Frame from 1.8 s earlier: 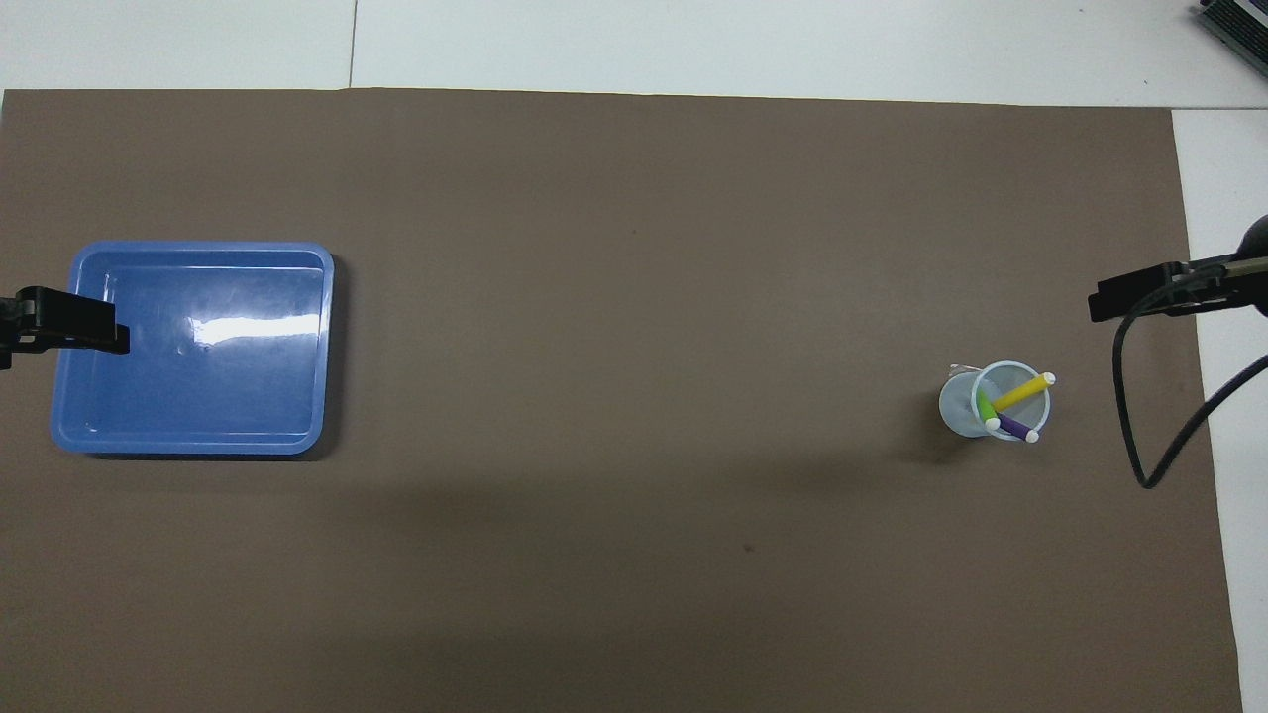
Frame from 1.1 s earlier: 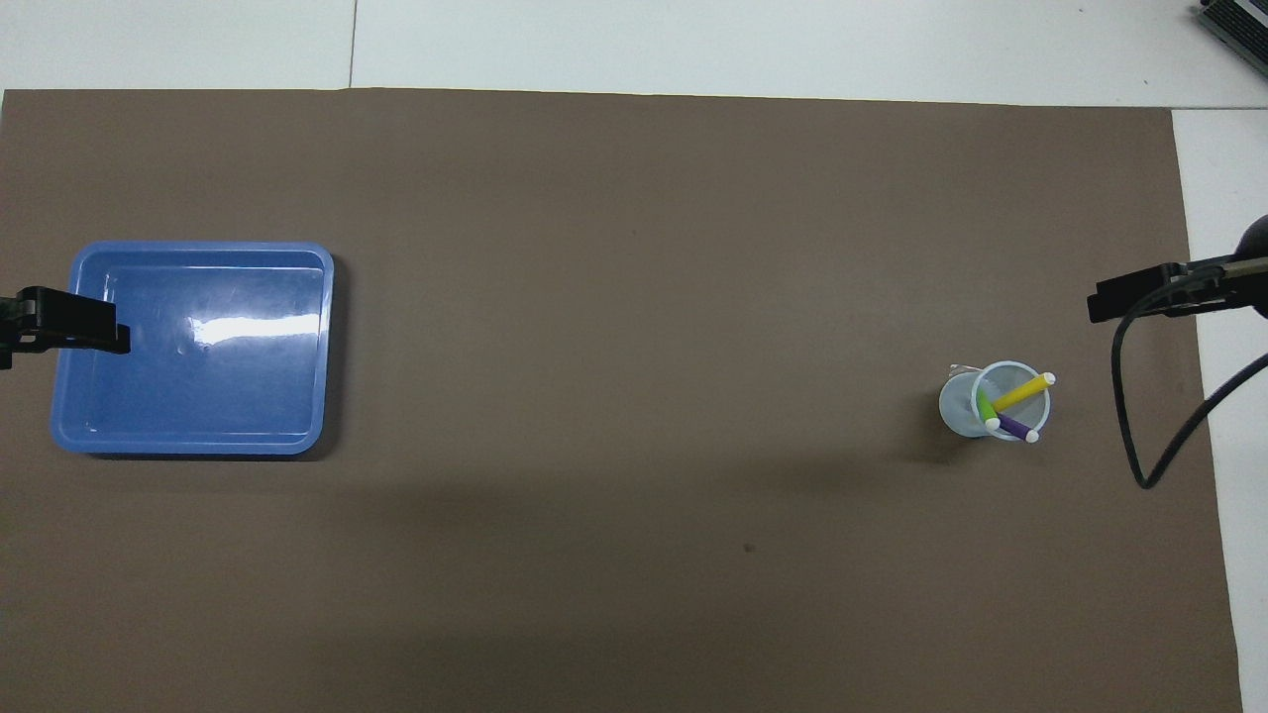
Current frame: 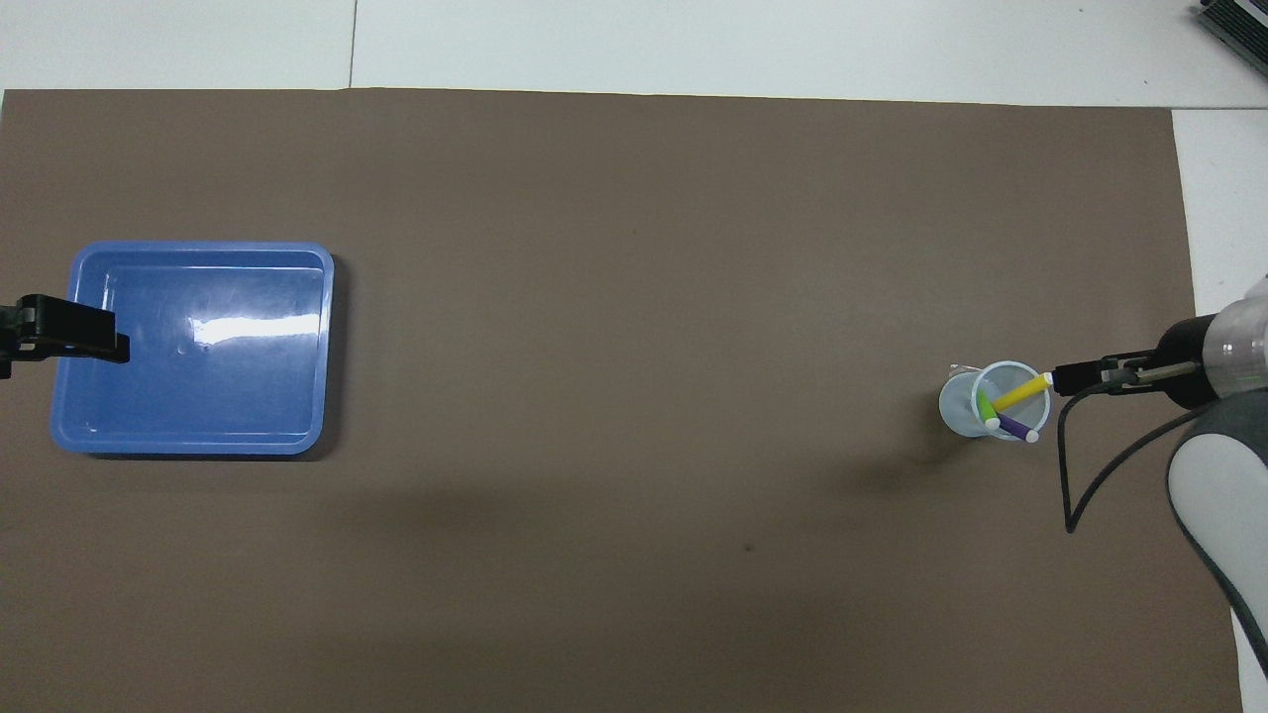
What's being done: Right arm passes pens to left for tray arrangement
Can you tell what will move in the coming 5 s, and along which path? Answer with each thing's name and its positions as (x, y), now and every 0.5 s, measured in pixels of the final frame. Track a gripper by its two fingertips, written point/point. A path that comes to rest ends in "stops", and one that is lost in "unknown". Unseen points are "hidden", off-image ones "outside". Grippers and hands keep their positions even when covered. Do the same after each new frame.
yellow pen: (1014, 396) (1014, 396) (1014, 396) (1014, 396) (1014, 398) (1017, 401) (1031, 403) (1050, 392) (1062, 371) (981, 345) (831, 332)
robot's left gripper: (115, 348)/(2, 364) (119, 366)/(6, 382) (141, 392)/(27, 403) (240, 402)/(135, 432) (332, 386)/(278, 476) (357, 351)/(338, 457) (379, 344)/(371, 452) (450, 345)/(466, 450) (502, 350)/(534, 448) (503, 351)/(537, 448) (512, 356)/(544, 454)
robot's right gripper: (1139, 369)/(1058, 379) (1089, 387)/(1031, 380) (1067, 383)/(1019, 374) (1064, 383)/(1024, 375) (1064, 386)/(1032, 379) (1057, 388)/(1033, 383) (1054, 385)/(1039, 383) (1112, 360)/(1095, 360) (1103, 334)/(1087, 334) (1050, 314)/(1035, 311) (875, 306)/(861, 297)

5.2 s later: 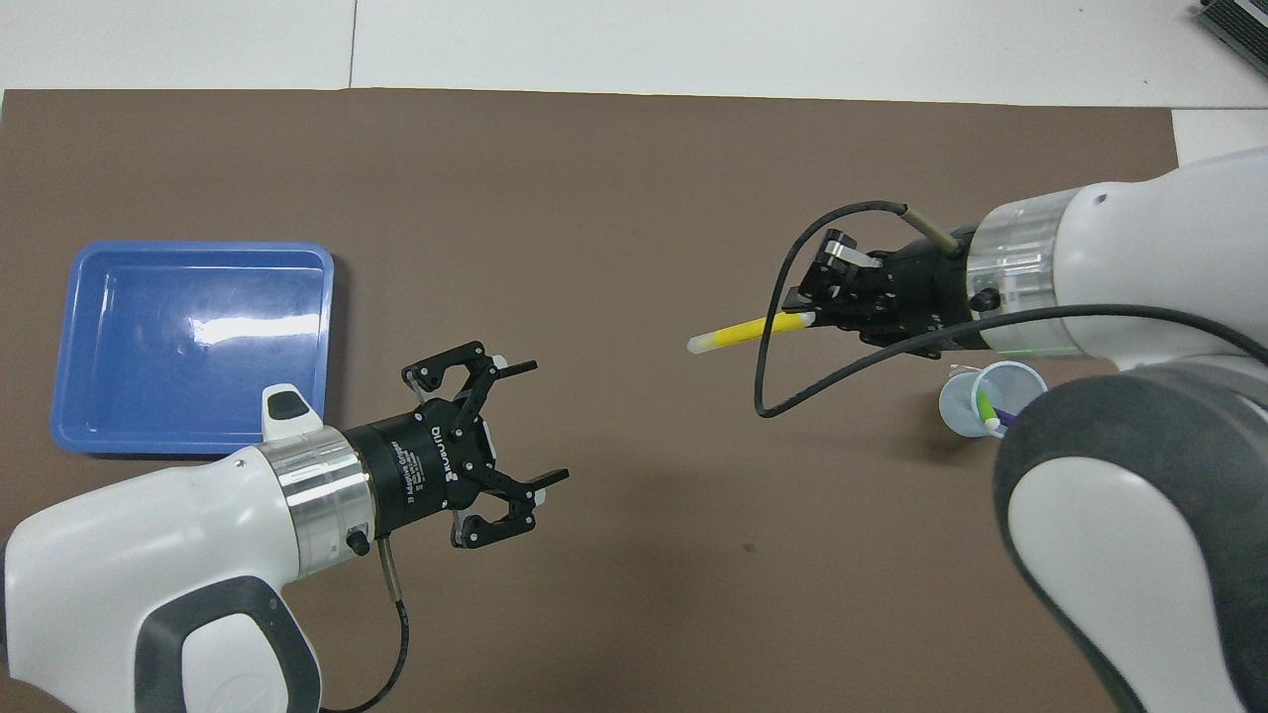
yellow pen: (755, 329) (700, 364) (645, 400) (634, 432) (636, 436) (636, 432) (629, 445) (622, 458) (618, 464) (524, 478) (390, 511)
robot's left gripper: (531, 366)/(560, 465) (584, 391)/(615, 491) (606, 374)/(644, 471) (633, 370)/(668, 456) (648, 384)/(677, 463) (653, 394)/(680, 476) (662, 420)/(671, 448) (652, 430)/(658, 449) (650, 442)/(653, 461) (549, 473)/(543, 489) (422, 524)/(408, 529)
robot's right gripper: (804, 312)/(790, 302) (720, 342)/(705, 332) (693, 386)/(678, 376) (689, 418)/(674, 409) (690, 422)/(675, 413) (689, 419)/(674, 409) (689, 419)/(674, 410) (682, 413)/(681, 413) (776, 378)/(745, 363) (997, 349)/(914, 342) (1058, 394)/(997, 401)

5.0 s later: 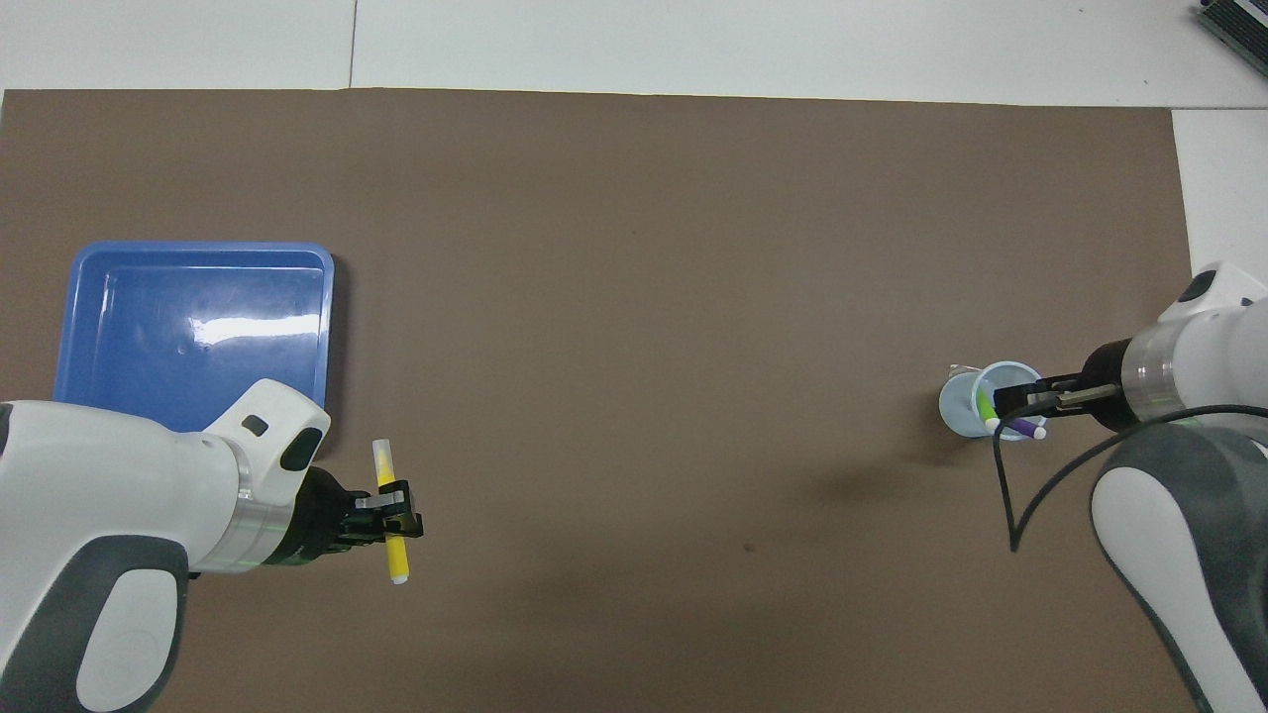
yellow pen: (390, 511) (288, 476) (263, 423) (278, 371) (274, 359) stops
purple pen: (1008, 418) (1008, 418) (1008, 418) (1008, 418) (1007, 413) (1025, 393) (1036, 369) (875, 338) (737, 349) (665, 364) (638, 376)
green pen: (985, 406) (985, 406) (985, 406) (985, 406) (1022, 410) (1006, 401) (993, 394) (993, 394) hidden (993, 394) (993, 394)
robot's left gripper: (423, 524)/(409, 529) (305, 493)/(290, 494) (278, 435)/(264, 436) (292, 381)/(279, 382) (289, 370)/(276, 370) (293, 366)/(267, 367) (308, 364)/(241, 367) (292, 329)/(222, 345) (376, 326)/(309, 373) (446, 345)/(405, 413) (486, 326)/(466, 415)
robot's right gripper: (1057, 394)/(996, 401) (1064, 419)/(1012, 439) (1068, 425)/(1027, 446) (1050, 426)/(1020, 442) (1040, 429)/(1028, 435) (1069, 416)/(1056, 422) (1096, 391)/(1081, 399) (919, 370)/(902, 375) (772, 389)/(753, 390) (697, 411)/(679, 413) (673, 422)/(655, 423)

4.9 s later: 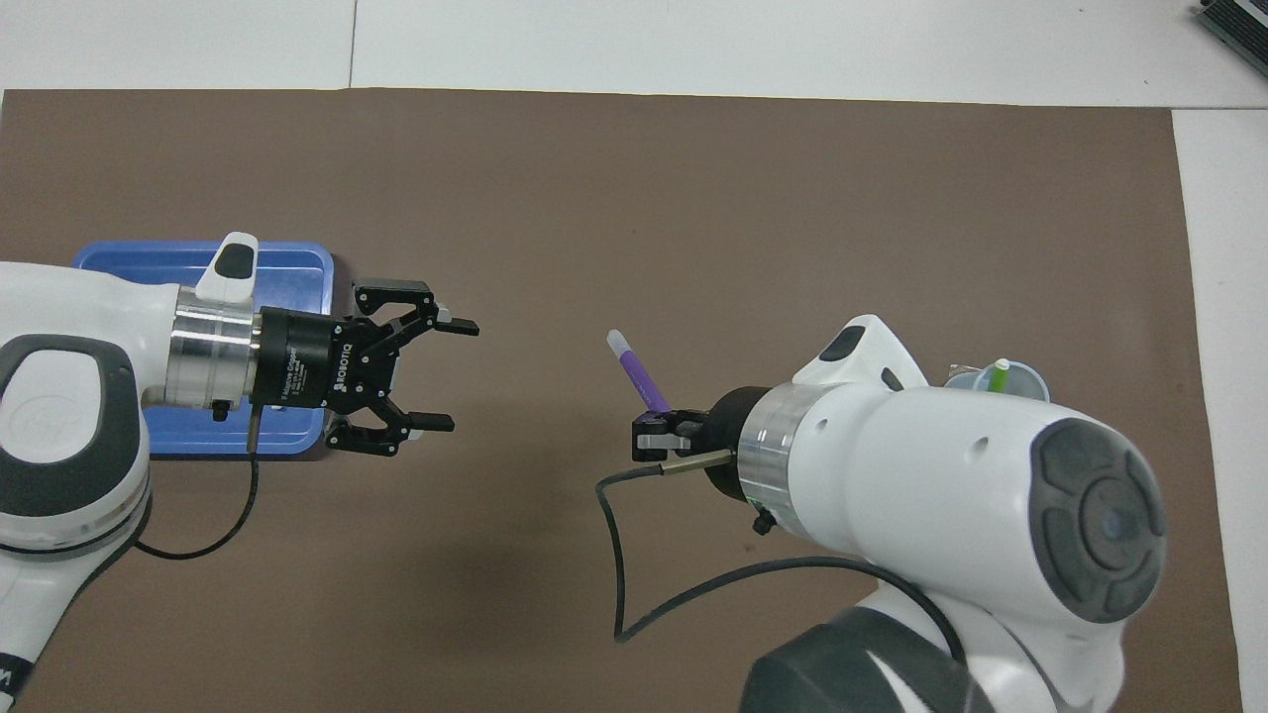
purple pen: (638, 376) (638, 376) (638, 376) (639, 376) (641, 378) (648, 386) (648, 392) (650, 394) (599, 440) (519, 471) (382, 452)
robot's left gripper: (476, 328)/(454, 416) (574, 323)/(562, 414) (633, 330)/(627, 421) (648, 343)/(643, 416) (658, 361)/(655, 397) (662, 371)/(661, 388) (668, 375)/(666, 393) (663, 378)/(661, 395) (639, 430)/(629, 442) (538, 477)/(523, 481) (402, 453)/(386, 454)
robot's right gripper: (672, 422)/(654, 423) (673, 422)/(655, 423) (673, 422)/(655, 423) (673, 422)/(656, 423) (674, 423)/(656, 424) (679, 417)/(662, 418) (718, 403)/(667, 402) (866, 353)/(783, 364) (942, 346)/(887, 363) (1005, 349)/(969, 364) (1009, 361)/(973, 376)

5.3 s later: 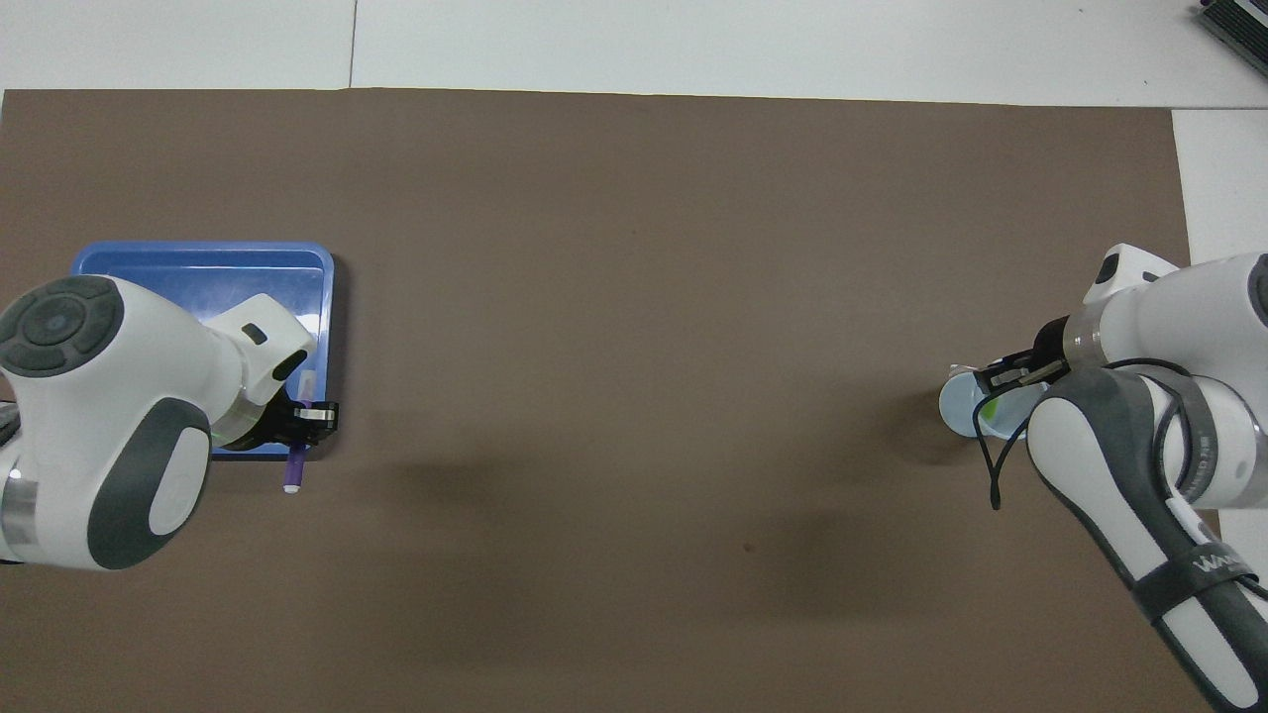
purple pen: (299, 432) (207, 403) (206, 381) (214, 368) (220, 364) (220, 364) (220, 364) (220, 364) (220, 364) hidden hidden
green pen: (993, 394) (993, 394) (999, 392) (1010, 380) (920, 349) (733, 322) (636, 328) (595, 340) (588, 345) (580, 355) (580, 355)
robot's left gripper: (311, 433)/(295, 434) (220, 406)/(204, 406) (217, 381)/(202, 381) (219, 367)/(205, 367) (233, 364)/(184, 366) (248, 339)/(179, 354) (293, 303)/(226, 348) (382, 292)/(342, 371) (456, 295)/(443, 386) (537, 294)/(542, 385) (574, 289)/(589, 380)
robot's right gripper: (1010, 366)/(979, 378) (1010, 366)/(981, 376) (1004, 369)/(991, 374) (1059, 336)/(1044, 341) (944, 309)/(927, 309) (767, 294)/(753, 284) (674, 318)/(663, 306) (650, 332)/(639, 320) (637, 340)/(627, 328) (631, 348)/(620, 337) (631, 349)/(620, 337)

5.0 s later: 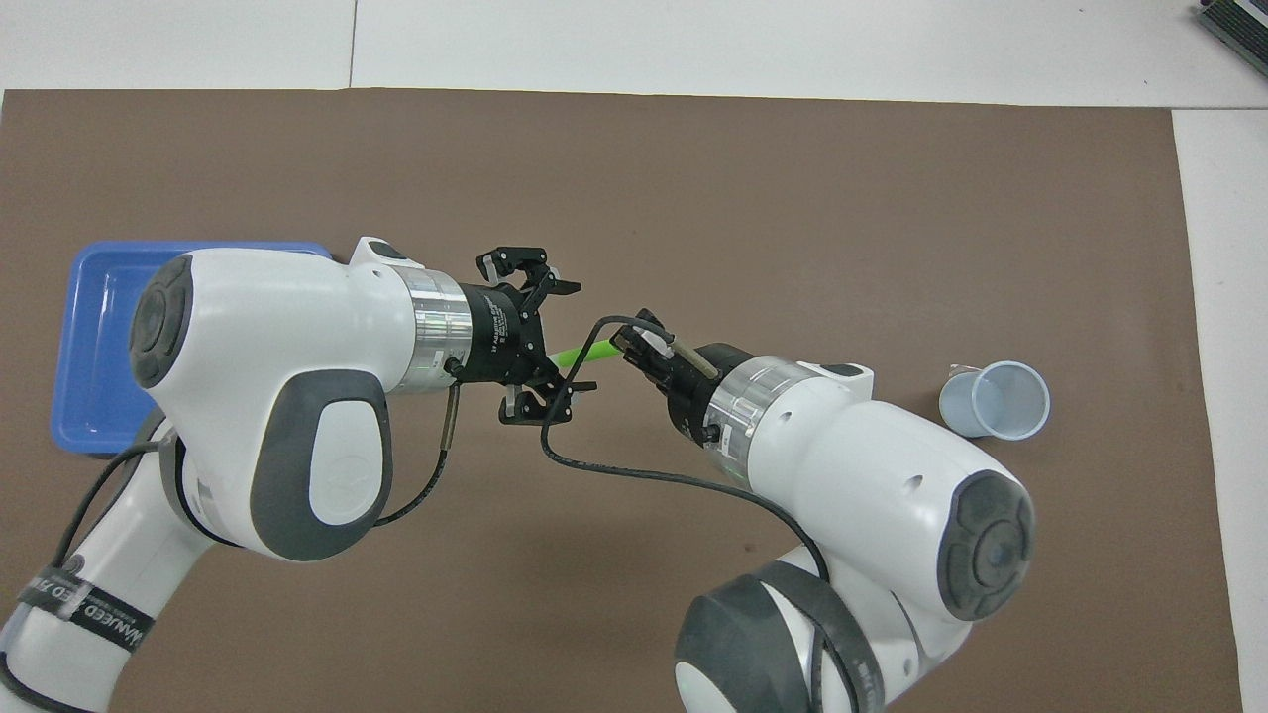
green pen: (580, 355) (580, 355) (579, 349) (580, 347) (578, 356) (509, 394) (365, 419) (221, 405) (162, 386) (147, 364) (158, 356)
robot's left gripper: (574, 289)/(588, 380) (589, 305)/(600, 372) (600, 335)/(603, 356) (600, 338)/(602, 354) (595, 335)/(596, 352) (525, 388)/(518, 402) (375, 413)/(361, 420) (226, 408)/(210, 409) (153, 386)/(138, 385) (156, 366)/(142, 365) (164, 356)/(151, 356)
robot's right gripper: (631, 349)/(620, 337) (631, 348)/(621, 337) (634, 346)/(624, 334) (636, 346)/(623, 332) (699, 358)/(638, 306) (801, 346)/(718, 318) (970, 338)/(872, 339) (1093, 306)/(990, 321) (1097, 312)/(998, 328) (1111, 313)/(1011, 326) (1158, 316)/(1054, 326)

